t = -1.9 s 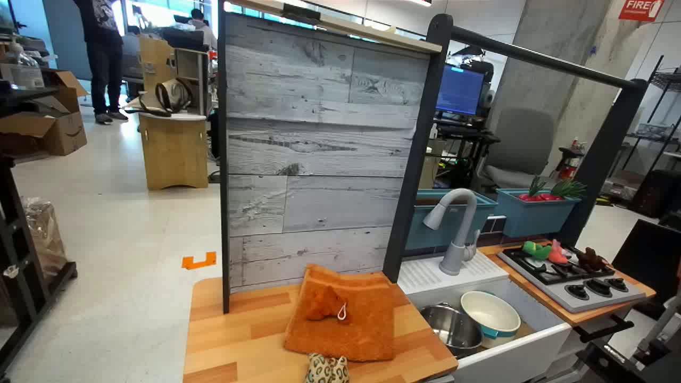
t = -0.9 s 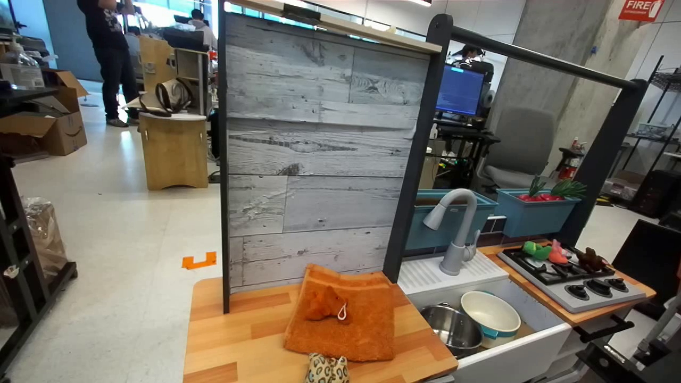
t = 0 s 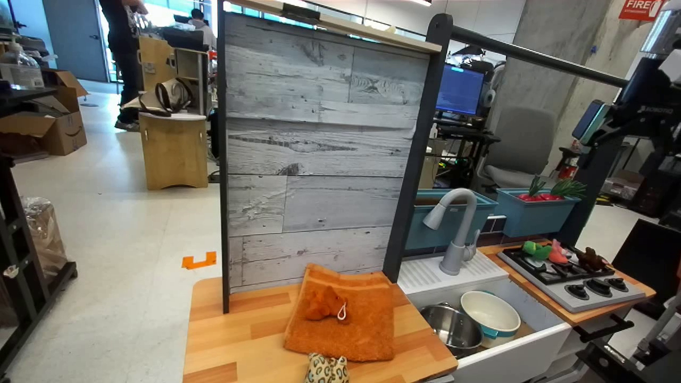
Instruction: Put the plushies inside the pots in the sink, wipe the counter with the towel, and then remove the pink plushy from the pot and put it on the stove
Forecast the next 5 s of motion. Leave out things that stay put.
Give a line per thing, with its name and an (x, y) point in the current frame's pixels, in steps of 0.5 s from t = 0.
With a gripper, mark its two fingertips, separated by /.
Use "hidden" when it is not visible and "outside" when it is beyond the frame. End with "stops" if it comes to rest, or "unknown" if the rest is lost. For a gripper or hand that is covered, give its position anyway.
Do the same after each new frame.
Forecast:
green plush toy: (537, 251) (537, 251) (537, 251) (537, 251) (537, 251) (537, 251) (537, 251) (537, 251) (537, 251) (536, 251) (535, 230)
gripper: (641, 174)/(583, 168) (610, 197)/(564, 182) (621, 213)/(576, 200) (631, 237)/(583, 230) (649, 238)/(597, 237) (638, 240)/(594, 247) (641, 245)/(595, 254) (574, 235)/(536, 233) (545, 246)/(516, 242) (531, 253)/(517, 250) (523, 233)/(518, 231)

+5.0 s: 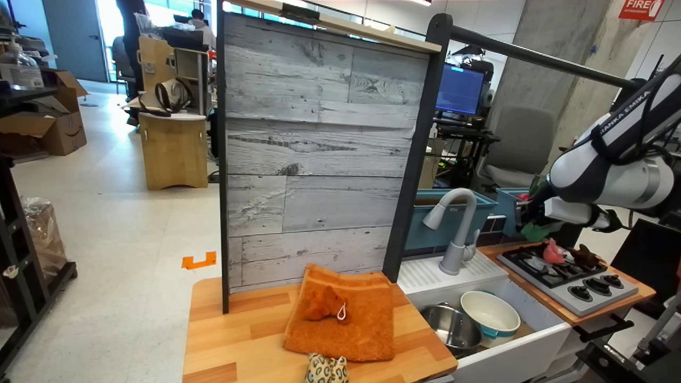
green plush toy: (535, 230) (527, 248) (514, 284) (491, 315) (485, 321) stops
pink plush toy: (553, 253) (553, 253) hidden (553, 253) (553, 253) (553, 253) (556, 254) (557, 254) (560, 256) (573, 263) (566, 259)
gripper: (523, 233)/(518, 231) (515, 249)/(510, 248) (497, 291)/(492, 290) (506, 296)/(484, 291) (557, 252)/(523, 241) (585, 255)/(553, 244) (564, 256)/(550, 250) (560, 248)/(543, 242) (560, 252)/(550, 249) (581, 259)/(549, 251) (587, 272)/(555, 264)

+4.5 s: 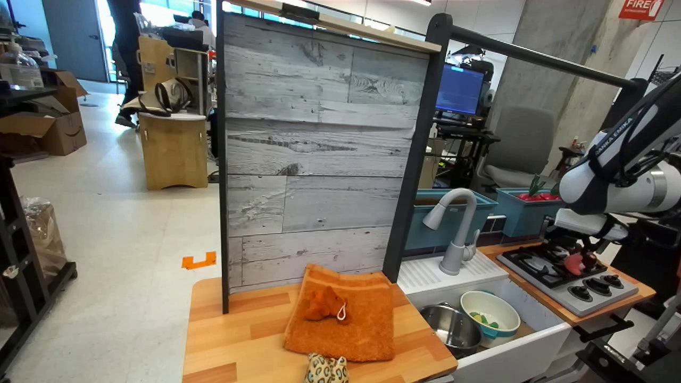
pink plush toy: (574, 263) (567, 260) (560, 256) (557, 254) (561, 254) (562, 254) (556, 256) (520, 275) (474, 301) (443, 318) (446, 317)
gripper: (579, 258)/(549, 250) (588, 272)/(555, 264) (569, 265)/(557, 262) (563, 259)/(563, 259) (567, 245)/(549, 240) (584, 259)/(547, 249) (567, 259)/(550, 254) (536, 249)/(529, 247) (484, 272)/(477, 270) (442, 319)/(435, 318) (450, 310)/(438, 309)

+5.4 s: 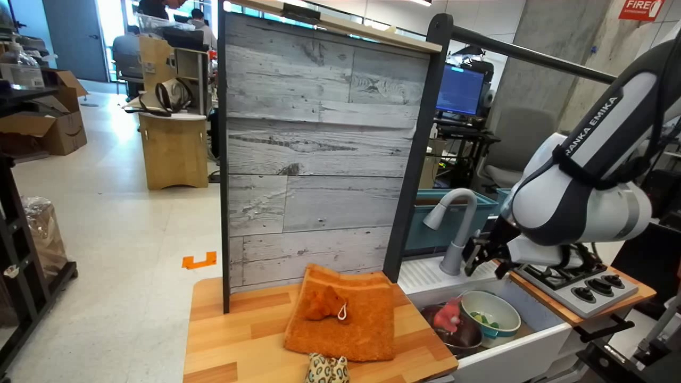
brown plush toy: (584, 260) (584, 259) (584, 258) (578, 255) (570, 250) (572, 253) (581, 256) (582, 259) (587, 262) (590, 264) (592, 267)
gripper: (495, 277)/(467, 275) (591, 227)/(551, 224) (617, 249)/(576, 240) (587, 256)/(566, 248) (568, 243)/(568, 243) (565, 249)/(556, 245) (582, 249)/(554, 238) (588, 253)/(551, 241) (597, 265)/(558, 254) (614, 267)/(574, 257) (609, 269)/(591, 265)

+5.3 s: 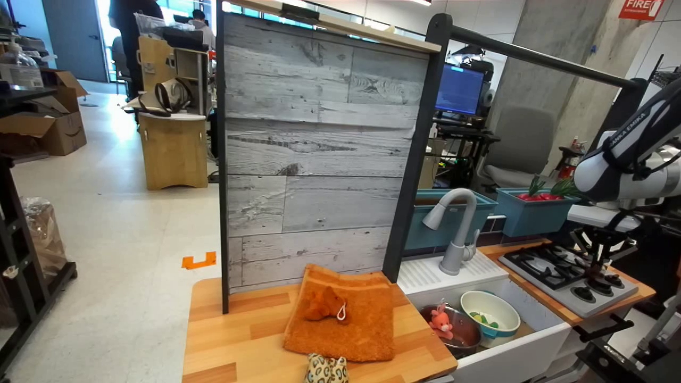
brown plush toy: (594, 270) (568, 260) (526, 262) (495, 278) (492, 299) (495, 318) (495, 318) hidden hidden hidden hidden
gripper: (601, 269)/(597, 268) (574, 253)/(571, 253) (533, 255)/(530, 255) (496, 281)/(494, 280) (505, 283)/(492, 280) (500, 293)/(469, 290) (426, 324)/(388, 342) (401, 340)/(358, 369) (354, 330)/(310, 356) (356, 336)/(310, 354) (374, 337)/(324, 354)

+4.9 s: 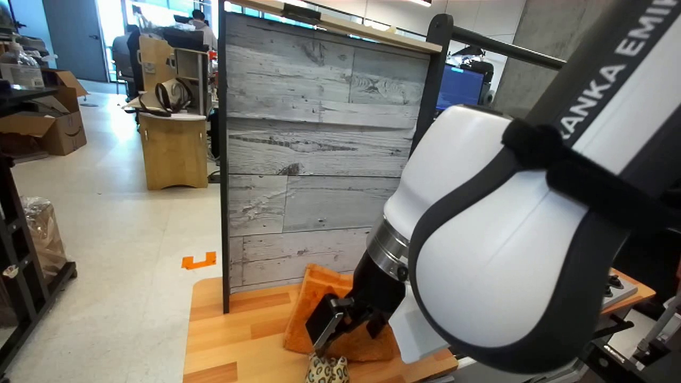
leopard-print plush toy: (327, 371) (327, 371) (327, 371) (317, 369) (329, 318) (422, 274) (458, 306) (457, 333) (457, 335) (458, 335) hidden
gripper: (368, 333)/(320, 350) (384, 359)/(330, 378) (353, 367)/outside (336, 378)/outside (345, 332)/(339, 334) (444, 281)/(439, 282) (479, 313)/(469, 313) (469, 299)/(440, 301) (406, 278)/(360, 279) (365, 287)/(320, 288) (361, 301)/(319, 307)

